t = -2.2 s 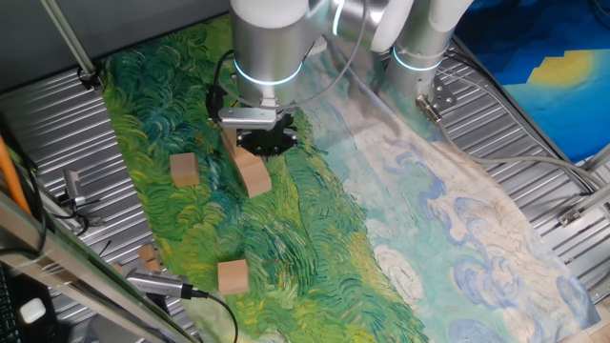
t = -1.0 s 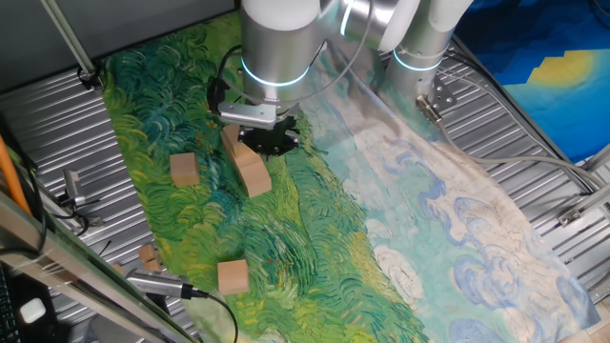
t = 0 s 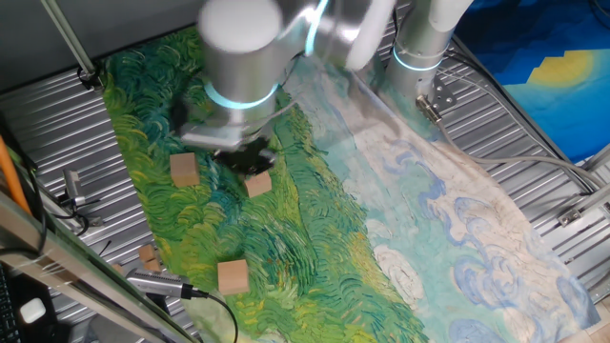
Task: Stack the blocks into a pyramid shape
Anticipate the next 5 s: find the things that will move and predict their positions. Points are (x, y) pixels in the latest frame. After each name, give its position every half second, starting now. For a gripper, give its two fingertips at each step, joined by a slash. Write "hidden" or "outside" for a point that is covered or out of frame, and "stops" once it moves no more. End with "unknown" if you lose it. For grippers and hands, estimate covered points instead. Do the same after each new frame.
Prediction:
gripper: (245, 178)/(245, 178) (228, 203)/(228, 203) (223, 217)/(223, 217) (224, 226)/(224, 226) (224, 226)/(224, 226) (225, 226)/(225, 226) (225, 226)/(225, 226) (224, 227)/(224, 227) (216, 239)/(216, 239) (214, 248)/(214, 248) (220, 252)/(220, 252)

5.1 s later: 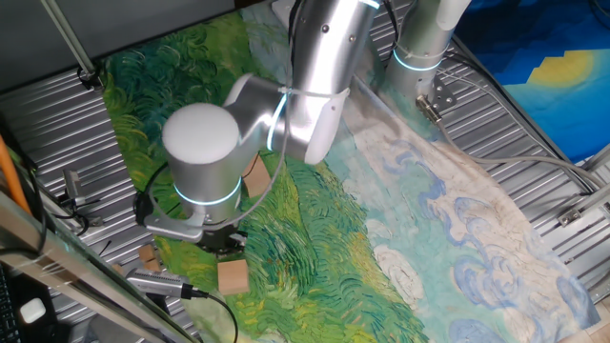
gripper: (219, 254)/(219, 254) (222, 254)/(218, 253) (232, 256)/(209, 251) (241, 256)/(200, 248) (241, 255)/(201, 248) (238, 255)/(203, 250) (238, 256)/(203, 250) (239, 255)/(203, 250) (239, 260)/(197, 254) stops

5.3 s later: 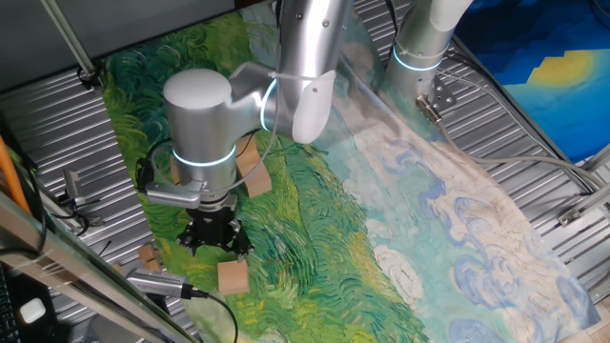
gripper: (239, 260)/(198, 253) (241, 259)/(197, 253) (234, 260)/(203, 256) (222, 259)/(215, 258) (219, 260)/(219, 260) (221, 259)/(217, 259) (224, 273)/(209, 271) (231, 279)/(191, 274) (232, 280)/(190, 274) (232, 282)/(193, 274) (233, 284)/(196, 274)

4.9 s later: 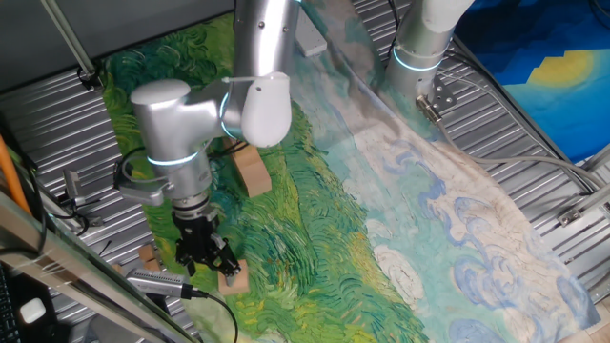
gripper: (233, 284)/(196, 274) (240, 288)/(201, 276) (240, 286)/(200, 271) (239, 285)/(201, 270) (239, 289)/(204, 271) (240, 292)/(205, 270) (241, 288)/(208, 269) (238, 284)/(213, 272) (235, 283)/(216, 274) (236, 283)/(216, 274) (243, 281)/(206, 266)

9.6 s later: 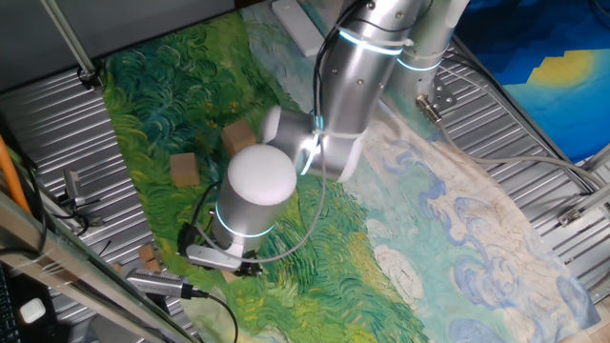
gripper: (244, 275)/(201, 265) (244, 275)/(201, 266) (245, 268)/(200, 272) (244, 262)/(202, 278) (245, 260)/(203, 279) (245, 263)/(203, 279) (245, 261)/(203, 277) (245, 260)/(203, 277) (244, 262)/(202, 278) (242, 265)/(208, 275) (243, 270)/(207, 270)

